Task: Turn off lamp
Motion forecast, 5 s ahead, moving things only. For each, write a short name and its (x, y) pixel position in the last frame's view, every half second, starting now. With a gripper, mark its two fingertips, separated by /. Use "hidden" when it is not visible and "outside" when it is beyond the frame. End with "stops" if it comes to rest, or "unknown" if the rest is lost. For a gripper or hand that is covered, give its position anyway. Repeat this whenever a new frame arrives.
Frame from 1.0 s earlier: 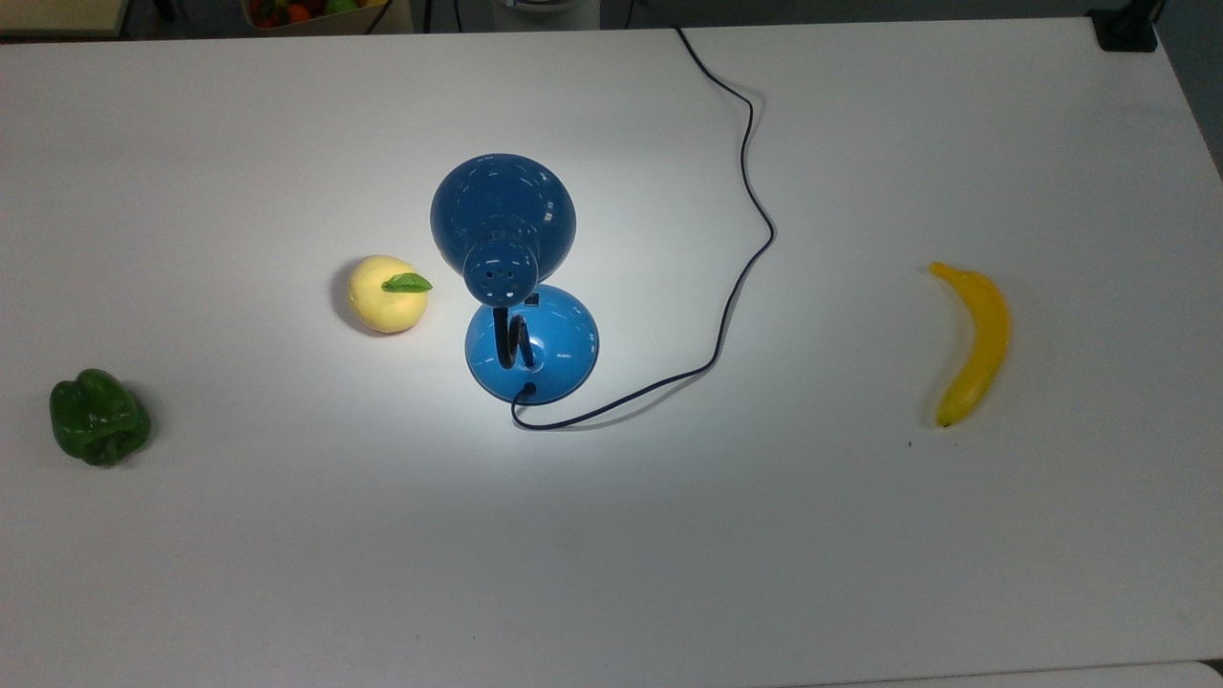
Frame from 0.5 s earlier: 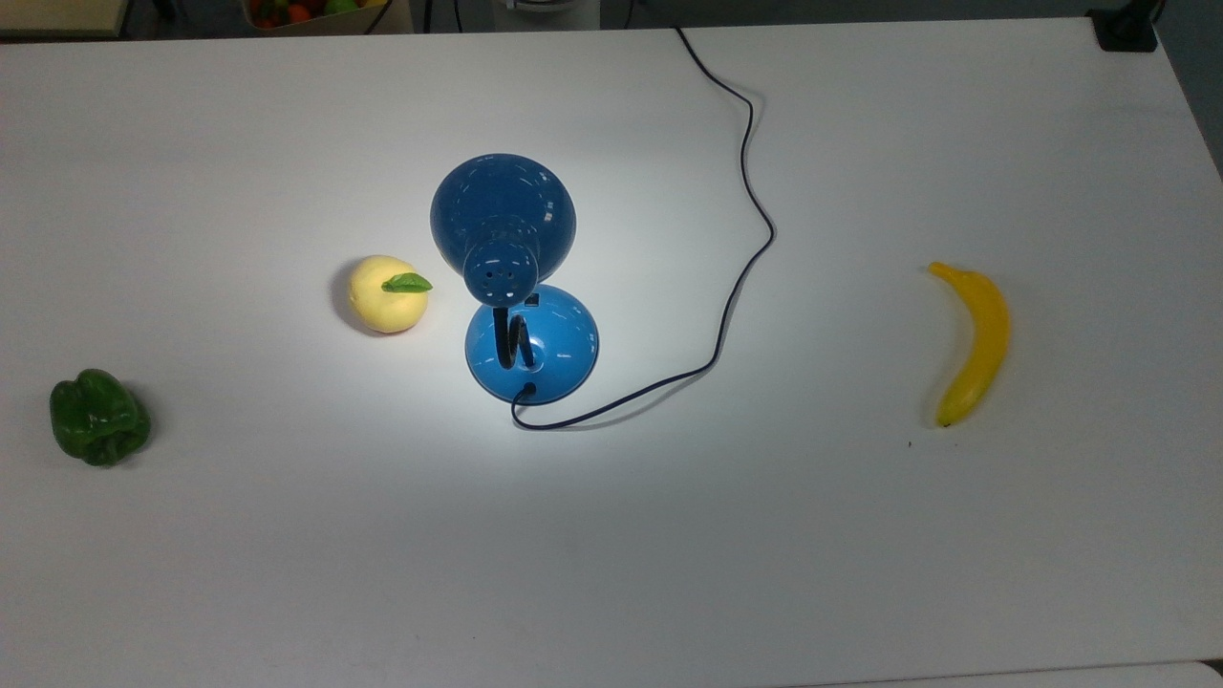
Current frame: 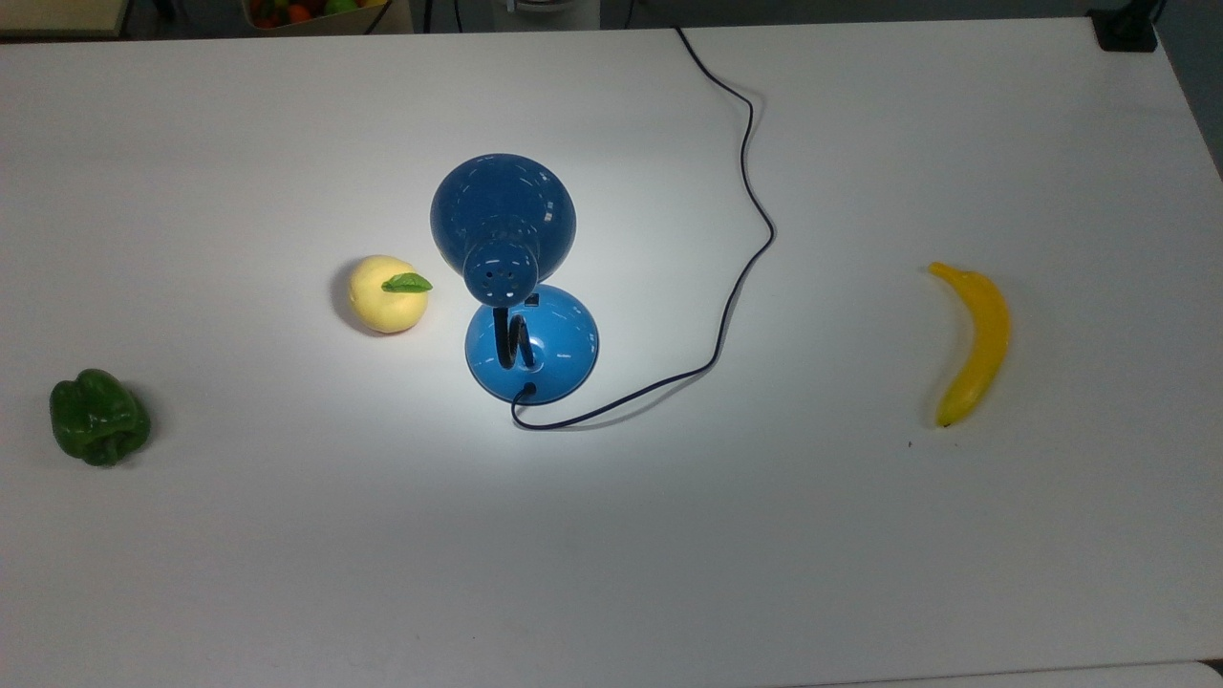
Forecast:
black robot gripper: outside outside outside (459, 68)/(468, 68) (473, 141)/(480, 141) (487, 204)/(495, 204) (502, 248)/(509, 248) (514, 277)/(522, 277) (520, 292)/(527, 292) (527, 298)/(535, 298) (529, 298)/(537, 298)

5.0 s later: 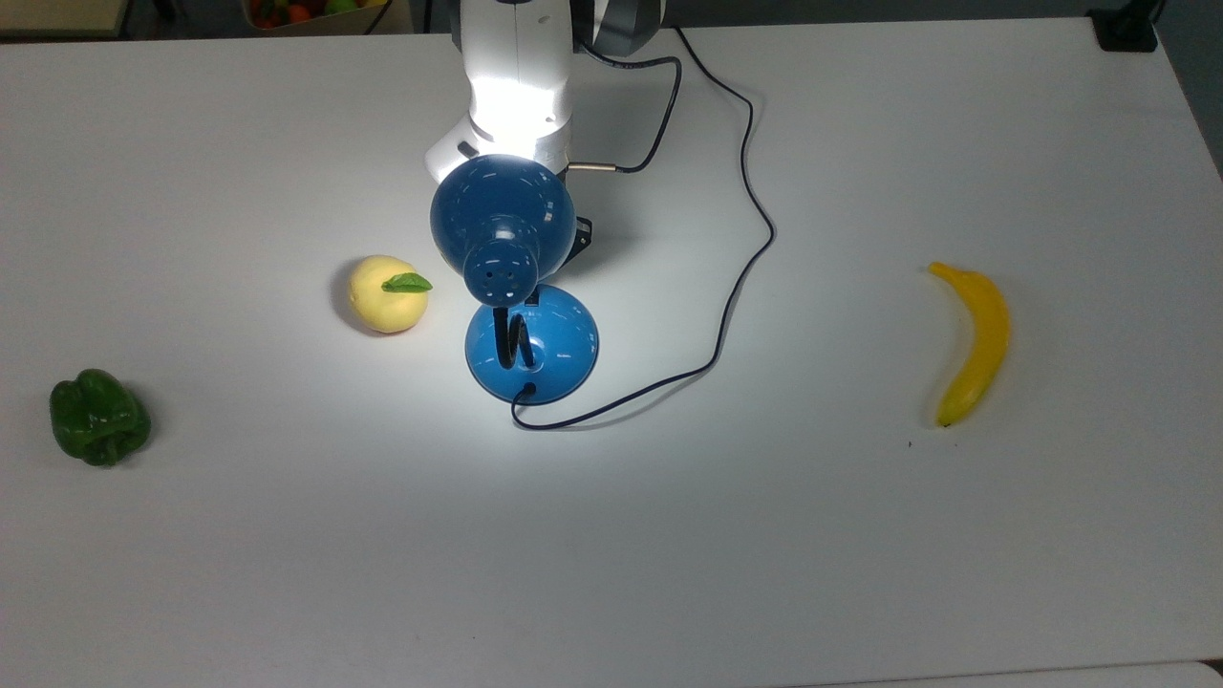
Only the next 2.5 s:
black robot gripper: (529, 298)/(537, 298) (529, 300)/(537, 300) (529, 298)/(537, 298) (522, 251)/(530, 251) (508, 151)/(515, 151) (485, 77)/(493, 77)

